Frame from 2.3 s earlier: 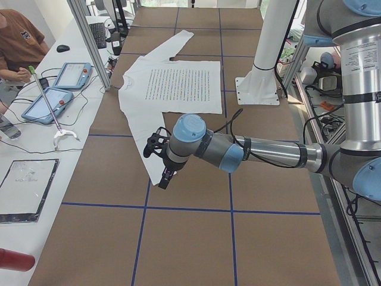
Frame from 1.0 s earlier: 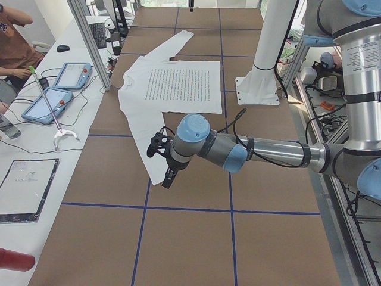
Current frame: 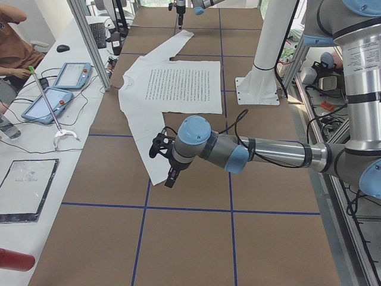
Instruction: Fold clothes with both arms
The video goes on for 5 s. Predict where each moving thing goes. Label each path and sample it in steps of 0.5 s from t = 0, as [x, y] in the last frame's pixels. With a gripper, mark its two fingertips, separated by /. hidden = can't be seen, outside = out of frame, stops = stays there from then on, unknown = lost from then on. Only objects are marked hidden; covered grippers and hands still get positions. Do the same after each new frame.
robot's left gripper: [168, 183]/[177, 164] [167, 183]/[176, 163] [166, 182]/[175, 163] [166, 180]/[175, 161] [166, 180]/[174, 161] [164, 178]/[173, 159] stops
robot's right gripper: [181, 30]/[182, 25] [182, 32]/[184, 28] [184, 33]/[185, 30] [185, 33]/[185, 31] [184, 32]/[184, 32] [178, 31]/[178, 31] [169, 45]/[169, 45] [167, 66]/[167, 66] [169, 84]/[169, 84] [166, 89]/[166, 89] [161, 92]/[163, 91]

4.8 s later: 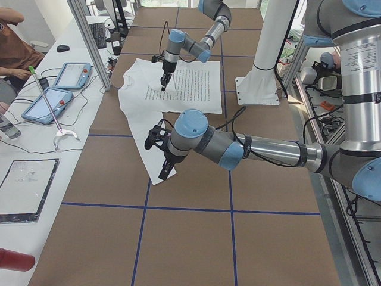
robot's left gripper: [162, 175]/[172, 157] [163, 176]/[172, 157] [164, 179]/[172, 160] [159, 182]/[166, 165] [157, 181]/[161, 166] [153, 185]/[158, 171] [153, 185]/[156, 174] [154, 186]/[157, 176] [155, 185]/[156, 179] [155, 177]/[155, 177] [159, 136]/[159, 136]
robot's right gripper: [163, 91]/[163, 91] [158, 93]/[161, 90] [160, 87]/[165, 84] [171, 58]/[176, 57] [177, 41]/[181, 39] [178, 40]/[182, 38] [178, 39]/[182, 37] [178, 39]/[182, 37] [179, 38]/[182, 36] [179, 38]/[182, 36] [178, 33]/[182, 32]

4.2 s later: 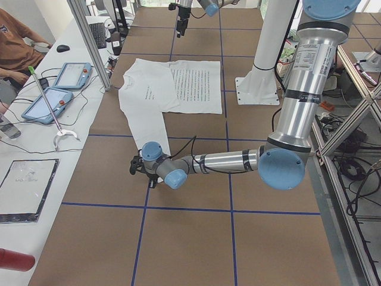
white printed long-sleeve shirt: [163, 98] [165, 95] [166, 92] [167, 88] [170, 85] stops
robot's left gripper: [156, 182]/[156, 181] [155, 162]/[155, 162] [166, 108]/[166, 108] [172, 66]/[172, 66] [181, 53]/[181, 53] [182, 52]/[182, 52] [178, 52]/[178, 52] [179, 50]/[179, 49] [183, 51]/[180, 42] [187, 61]/[187, 52] [189, 74]/[191, 65]
robot's right gripper: [179, 38]/[182, 36] [179, 36]/[182, 35] [179, 31]/[183, 29] [182, 28]/[185, 24] [184, 22]/[185, 18] [184, 22]/[186, 18] [184, 22]/[186, 18] [184, 22]/[186, 18] [185, 23]/[187, 19] [188, 29]/[191, 25] [197, 42]/[202, 38]

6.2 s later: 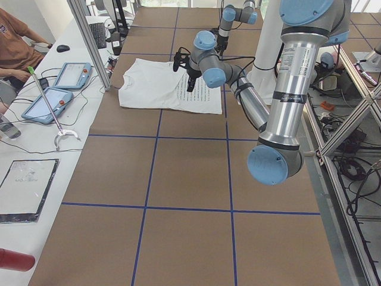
robot's left gripper: [188, 91]/[190, 80] [188, 91]/[190, 80] [188, 91]/[190, 80] [188, 91]/[190, 80] [188, 93]/[190, 82] [188, 93]/[190, 82] [188, 94]/[190, 83] [188, 95]/[190, 83] [190, 98]/[191, 86] [211, 101]/[208, 91] [216, 108]/[213, 100]

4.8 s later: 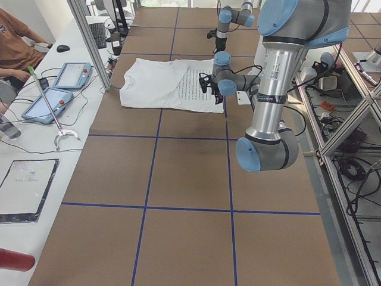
robot's left gripper: [216, 104]/[213, 95] [216, 112]/[213, 105] [221, 112]/[217, 106] [226, 113]/[222, 107] [224, 114]/[222, 109] [222, 111]/[222, 111] [223, 103]/[223, 103] [233, 98]/[233, 98] [225, 90]/[225, 90] [197, 82]/[197, 82] [171, 85]/[171, 85]
robot's right gripper: [218, 60]/[218, 60] [217, 60]/[217, 60] [217, 60]/[217, 60] [217, 60]/[217, 60] [217, 60]/[217, 60] [217, 60]/[217, 60] [218, 59]/[218, 59] [225, 59]/[225, 59] [221, 52]/[221, 52] [198, 47]/[198, 47] [174, 45]/[174, 45]

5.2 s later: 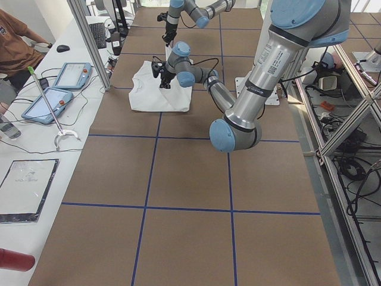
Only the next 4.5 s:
robot's left gripper: [161, 88]/[161, 87] [146, 92]/[146, 92] [139, 96]/[139, 96] [137, 99]/[137, 99] [136, 102]/[136, 102] [136, 107]/[136, 106] [136, 111]/[136, 105] stops
robot's right gripper: [167, 47]/[167, 47] [158, 51]/[159, 51] [154, 55]/[155, 55] [152, 57]/[153, 57] [151, 58]/[151, 58] [150, 59]/[151, 58] [148, 58]/[154, 55] [169, 58]/[176, 55] [179, 62]/[187, 60] [180, 65]/[186, 62]

